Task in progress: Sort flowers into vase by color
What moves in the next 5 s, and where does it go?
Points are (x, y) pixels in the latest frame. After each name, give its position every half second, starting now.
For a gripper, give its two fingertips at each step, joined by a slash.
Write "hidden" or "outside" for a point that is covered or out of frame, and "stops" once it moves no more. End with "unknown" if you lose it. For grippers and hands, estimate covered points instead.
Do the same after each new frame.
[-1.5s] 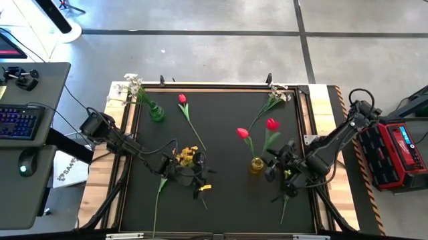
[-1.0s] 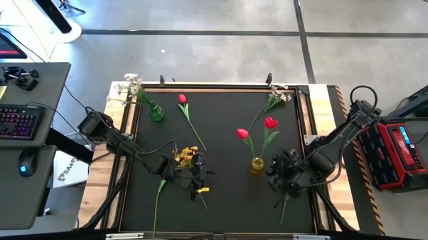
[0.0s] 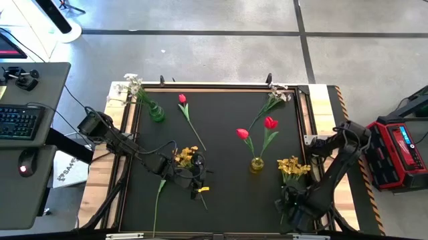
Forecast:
yellow flower bunch: (292, 183) (287, 173) (283, 162) (280, 150) (279, 135) (257, 161) (221, 213) (205, 185) (203, 175) (201, 166) (200, 159)
red tulip: (267, 139) (267, 139) (267, 139) (264, 140) (257, 142) stops
left gripper: (215, 172)/(204, 187) (215, 172)/(204, 187) (215, 172)/(204, 187) (215, 172)/(204, 187) (215, 173)/(204, 187) (209, 175)/(198, 191) (199, 180)/(187, 197) (200, 169)/(191, 188) (202, 165)/(193, 184) (202, 163)/(195, 178) (200, 163)/(198, 169)
right gripper: (290, 198)/(278, 203) (288, 189)/(279, 193) (285, 180)/(281, 182) (281, 168)/(278, 170) (273, 153)/(271, 154) (253, 168)/(252, 170) (225, 204)/(225, 207) (214, 187)/(214, 190) (212, 179)/(212, 181) (209, 172)/(209, 174) (208, 166)/(208, 170)

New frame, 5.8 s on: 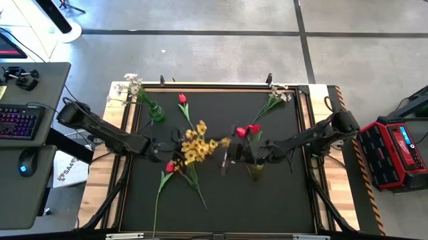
yellow flower bunch: (200, 145) (169, 111) (138, 85) (139, 85) (144, 87) (148, 91) stops
left gripper: (201, 151)/(200, 154) (179, 129)/(179, 132) (160, 110)/(160, 113) (161, 110)/(160, 113) (162, 110)/(161, 113) (163, 110)/(161, 113) (159, 101)/(157, 115) (161, 96)/(158, 114) (170, 105)/(170, 118) (179, 111)/(178, 123) (189, 117)/(186, 129)
right gripper: (212, 146)/(209, 163) (217, 132)/(214, 149) (219, 133)/(215, 148) (219, 133)/(215, 148) (218, 134)/(214, 149) (217, 136)/(214, 151) (217, 136)/(214, 152) (216, 140)/(215, 157) (215, 143)/(218, 162) (219, 126)/(219, 142) (223, 108)/(219, 123)

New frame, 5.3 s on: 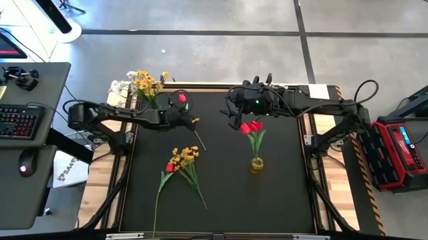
red tulip: (189, 119) (192, 120) (196, 123) (199, 126) (201, 126) (203, 126) (203, 127) (203, 127) (202, 123) (201, 113) (198, 111)
left gripper: (195, 120)/(191, 132) (197, 124)/(196, 131) (198, 128)/(198, 131) (200, 128)/(198, 132) (201, 126)/(199, 132) (203, 125)/(200, 133) (203, 122)/(199, 131) (202, 122)/(200, 128) (203, 119)/(202, 121) (205, 101)/(204, 104) (203, 95)/(203, 97)
right gripper: (225, 98)/(219, 111) (224, 99)/(219, 112) (224, 99)/(219, 113) (225, 99)/(220, 112) (227, 97)/(222, 111) (229, 96)/(223, 110) (231, 98)/(226, 113) (231, 101)/(227, 117) (230, 101)/(226, 117) (232, 100)/(228, 115) (230, 105)/(226, 121)

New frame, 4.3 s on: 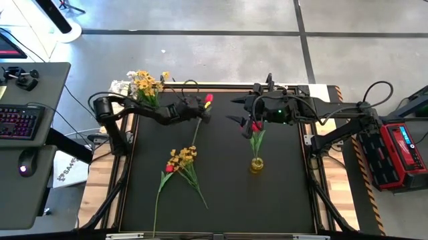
red tulip: (201, 118) (201, 107) (193, 118) (192, 131) (194, 143) (196, 142) (199, 136) (221, 142) (229, 155) (231, 169) (229, 170)
left gripper: (203, 111)/(203, 113) (208, 87)/(207, 90) (196, 106)/(196, 108) (196, 126)/(195, 128) (200, 142)/(199, 144) (201, 142)/(200, 147) (198, 131)/(196, 146) (197, 125)/(197, 134) (197, 138)/(195, 149) (199, 151)/(193, 166) (211, 155)/(202, 171)
right gripper: (230, 101)/(225, 116) (236, 98)/(231, 113) (221, 116)/(219, 134) (207, 130)/(207, 146) (198, 140)/(197, 152) (197, 147)/(197, 150) (205, 145)/(205, 147) (233, 149)/(232, 151) (243, 163)/(242, 165) (247, 176)/(246, 178) (240, 171)/(240, 173)

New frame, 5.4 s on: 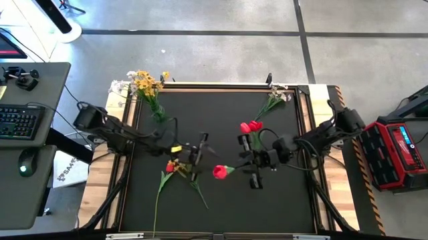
red tulip: (227, 171) (225, 171) (221, 171) (216, 170) (212, 171) (214, 160) (218, 159) (236, 151) (255, 143) (265, 140) (262, 142)
left gripper: (221, 157)/(210, 175) (226, 159)/(215, 176) (229, 160)/(218, 177) (228, 163)/(220, 176) (228, 165)/(226, 167) (229, 153)/(227, 155) (228, 151)/(227, 153) (223, 150)/(221, 158) (218, 149)/(214, 162) (215, 148)/(211, 165) (215, 148)/(211, 165)
right gripper: (234, 167)/(235, 169) (232, 168)/(233, 170) (229, 168)/(230, 170) (226, 167)/(227, 169) (224, 165)/(224, 170) (223, 151)/(220, 165) (223, 150)/(221, 159) (239, 148)/(237, 154) (255, 146)/(254, 149) (265, 145)/(263, 147) (264, 146)/(263, 149)

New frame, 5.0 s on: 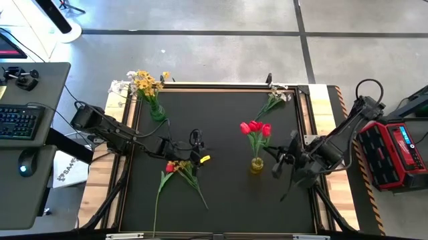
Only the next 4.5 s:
left gripper: (215, 148)/(211, 165) (215, 148)/(211, 165) (200, 146)/(194, 162) (193, 153)/(185, 168) (186, 160)/(176, 174) (180, 168)/(168, 180) (194, 185)/(179, 197) (183, 190)/(169, 202) (194, 178)/(181, 188) (196, 173)/(189, 177)
right gripper: (264, 147)/(263, 149) (263, 142)/(259, 152) (267, 128)/(262, 140) (262, 111)/(256, 123) (256, 94)/(250, 106) (251, 77)/(244, 89) (249, 77)/(242, 89) (253, 78)/(246, 90) (255, 80)/(248, 92) (255, 82)/(249, 93)

